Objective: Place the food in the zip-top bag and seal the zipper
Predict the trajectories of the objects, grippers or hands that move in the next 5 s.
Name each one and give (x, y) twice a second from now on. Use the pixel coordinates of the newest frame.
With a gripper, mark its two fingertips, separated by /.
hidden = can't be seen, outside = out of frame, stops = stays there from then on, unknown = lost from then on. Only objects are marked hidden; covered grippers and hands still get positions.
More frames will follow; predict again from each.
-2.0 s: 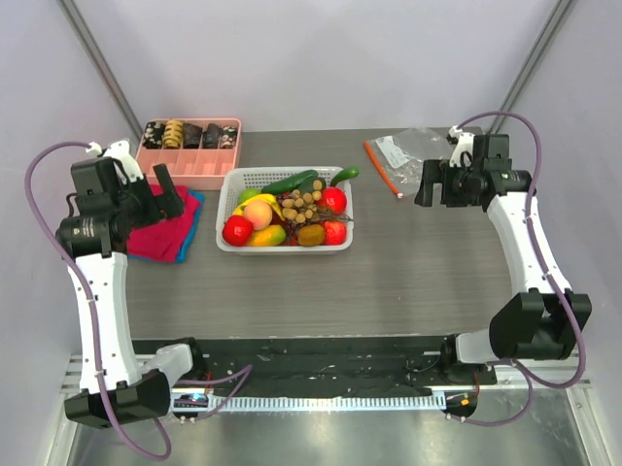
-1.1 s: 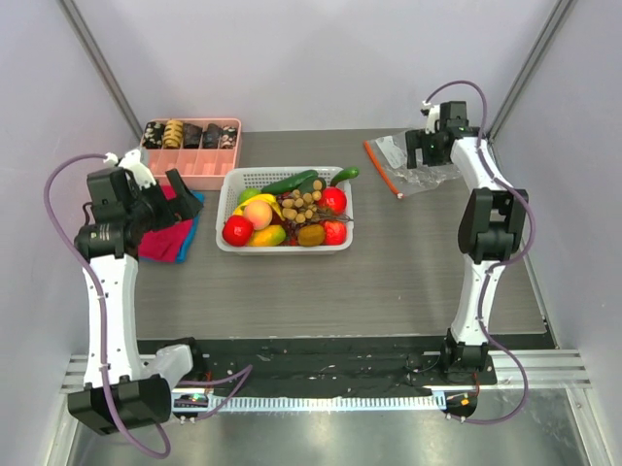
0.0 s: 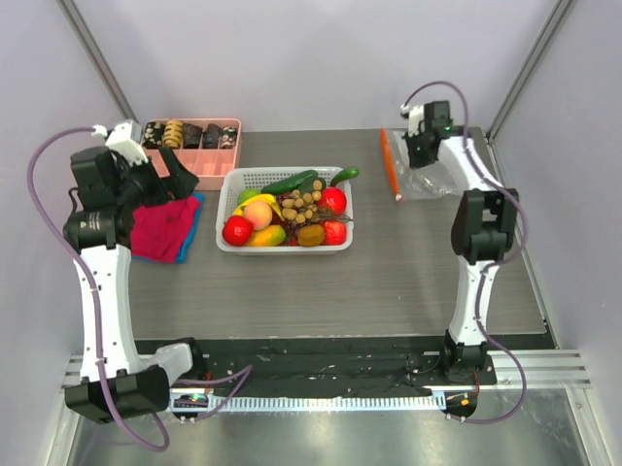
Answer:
clear zip-top bag with orange zipper: (424, 164) (453, 146) (428, 220) (419, 236) (417, 243) (406, 239) (387, 220) (401, 227) (402, 229) (403, 229) (410, 223)
robot's left gripper: (163, 185)/(197, 178) (226, 172)/(251, 170) (339, 222)/(357, 227) (373, 227)/(386, 229) (386, 234)/(388, 234) (379, 235)/(379, 235) (394, 225)/(394, 225) (403, 232)/(403, 232) (408, 232)/(408, 232) (402, 236)/(402, 236) (363, 228)/(363, 228)
robot's right gripper: (413, 165)/(413, 165) (451, 144)/(451, 144) (433, 220)/(433, 220) (422, 238)/(422, 238) (420, 239)/(420, 239) (409, 243)/(424, 235) (410, 229)/(433, 219) (407, 234)/(420, 232) (404, 234)/(407, 233) (412, 235)/(412, 235) (453, 222)/(453, 222)

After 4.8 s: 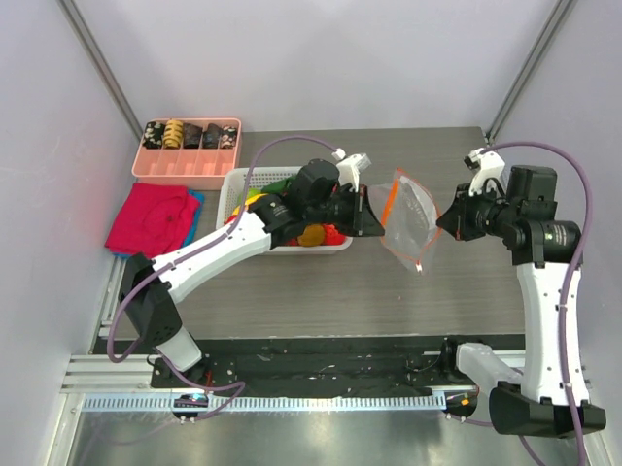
clear zip-top bag with orange zipper: (405, 219) (417, 227) (427, 235) (429, 245) (429, 250) (428, 250) (428, 250) (426, 250) (405, 231) (387, 229) (381, 238)
bunch of tan longans: hidden hidden (304, 204) (304, 204) (304, 204) (304, 204) (304, 204) (298, 199) (289, 183) (313, 169) (375, 186)
robot's left gripper: (382, 230)/(382, 230) (363, 229)/(364, 229) (344, 218)/(366, 233) (322, 198)/(330, 225) (345, 216)/(341, 234) (353, 214)/(349, 230) (353, 217)/(351, 222) (344, 217)/(344, 217) (330, 171)/(330, 171) (348, 104)/(348, 104) (414, 120)/(415, 120)
robot's right gripper: (439, 221)/(440, 221) (455, 232)/(455, 232) (444, 239)/(444, 239) (429, 241)/(429, 241) (424, 237)/(424, 237) (422, 237)/(422, 237) (422, 237)/(422, 237) (421, 236)/(421, 236) (411, 227)/(411, 227) (395, 214)/(395, 214) (393, 222)/(393, 222)

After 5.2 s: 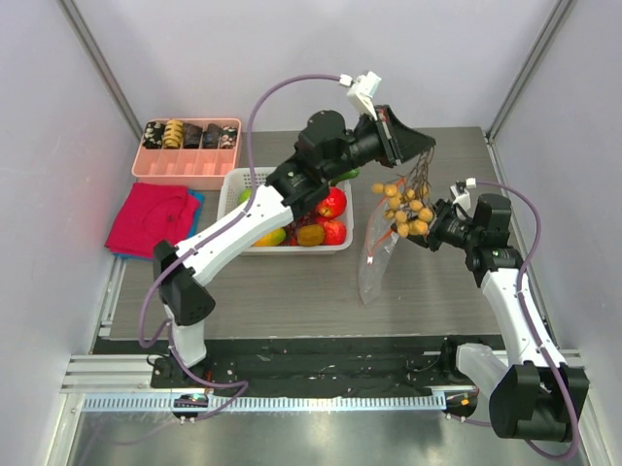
bunch of tan longans: (406, 202) (397, 219) (380, 220) hidden hidden (379, 242) (390, 240) (392, 247) (384, 265) (385, 267) (378, 263)
robot's left gripper: (433, 138)/(433, 138) (422, 165)/(422, 165) (379, 167)/(379, 167) (403, 183)/(403, 183) (420, 200)/(420, 200) (392, 178)/(400, 184) (341, 153)/(379, 172) (256, 180)/(289, 192) (217, 208)/(249, 221) (219, 220)/(248, 235) (229, 221)/(247, 231)
robot's right gripper: (393, 227)/(393, 227) (394, 235)/(394, 235) (395, 242)/(395, 242) (396, 240)/(396, 240) (396, 232)/(396, 232) (396, 234)/(397, 234) (399, 230)/(399, 230) (400, 217)/(400, 217) (397, 233)/(397, 233) (397, 233)/(397, 233) (398, 238)/(398, 238)

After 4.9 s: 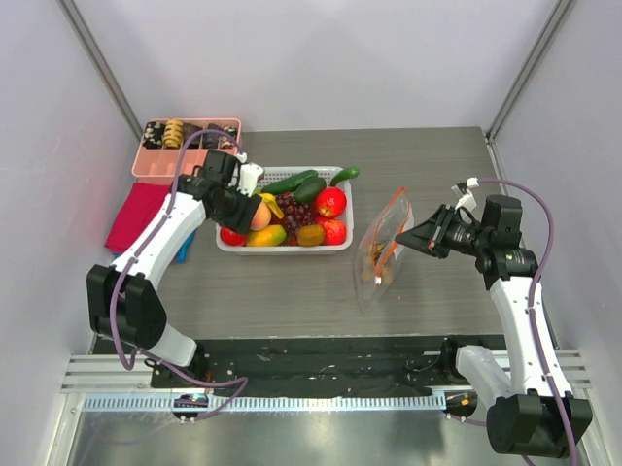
red apple: (234, 231) (244, 198) (337, 182) (370, 215) (374, 242) (373, 277) (373, 285) stops
orange peach: (257, 216) (256, 216) (256, 216) hidden hidden (256, 216) (256, 215) (265, 211) (339, 192) (399, 207) (390, 228)
robot's left gripper: (230, 221)/(247, 231) (233, 183)/(254, 194) (372, 174)/(388, 191) (384, 209)/(400, 219) (359, 204)/(384, 227) (259, 173)/(288, 189) (243, 205)/(266, 226) (243, 202)/(261, 219) (273, 146)/(296, 164) (391, 203)/(406, 221) (364, 228)/(382, 245)

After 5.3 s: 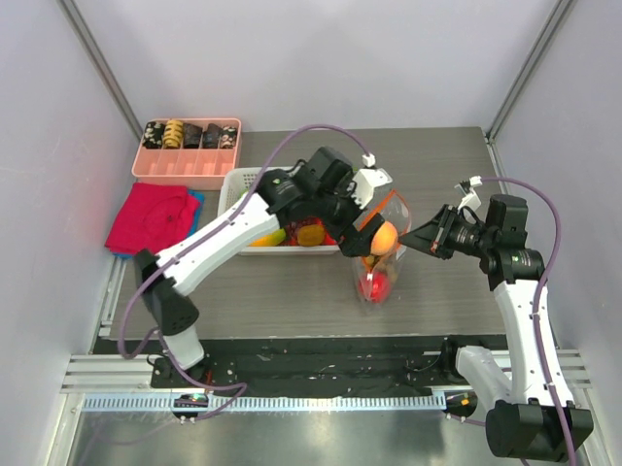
red apple: (374, 286) (376, 289) (376, 289) (376, 289) (377, 289) (377, 289) (379, 291) (379, 294) stops
orange peach: (382, 238) (383, 259) (382, 259) (383, 259) (383, 259) (383, 259) (384, 259) (384, 263) stops
yellow banana bunch: hidden (251, 217) (251, 217) (249, 220) (281, 199) (327, 182) (405, 196) (391, 211) (378, 209) (386, 208) (403, 207)
robot's left gripper: (350, 224)/(369, 252) (256, 171)/(281, 192) (269, 196)/(272, 224) (274, 209)/(272, 216) (264, 186)/(264, 186) (336, 149)/(337, 149) (405, 166)/(406, 166) (394, 184)/(394, 184) (378, 183)/(378, 184) (398, 185)/(398, 185) (410, 196)/(410, 196)

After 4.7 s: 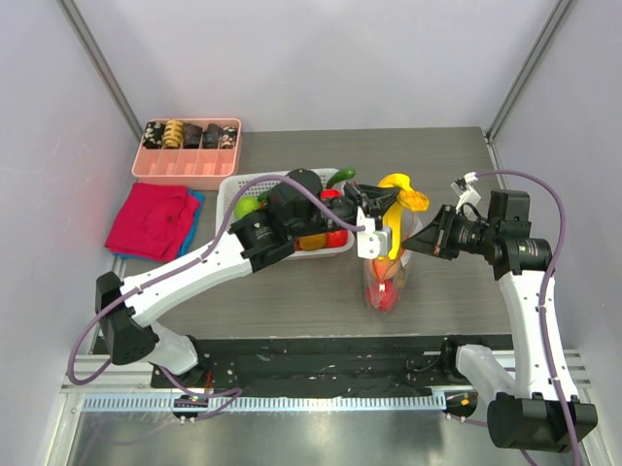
clear zip-top bag with orange zipper: (390, 257) (391, 258) (392, 260) (389, 263) (388, 267) (389, 269) (390, 269) (393, 271) stops
bunch of tan longans: (390, 270) (391, 271) (393, 272) hidden (398, 260) (400, 261) (401, 261) (402, 262) (402, 262) (399, 263) (396, 265)
red apple: (382, 295) (383, 297) (385, 296) (386, 299) (404, 301) (415, 302) (416, 302) (423, 299) stops
orange peach: (384, 265) (384, 267) (387, 268) hidden hidden hidden hidden hidden hidden (391, 280) (393, 283)
yellow banana bunch: (398, 211) (409, 204) (408, 212) (392, 243) (388, 270) (391, 280) (392, 281) (394, 284) (395, 284) (393, 286) (395, 290)
robot's left gripper: (401, 195)/(401, 196) (418, 199)/(418, 199) (425, 206)/(425, 206) (410, 198)/(410, 199) (390, 190)/(394, 201) (319, 240)/(331, 250) (343, 256)/(359, 262) (342, 272)/(353, 273) (347, 273)/(354, 273) (358, 246)/(358, 246) (325, 201)/(345, 217)

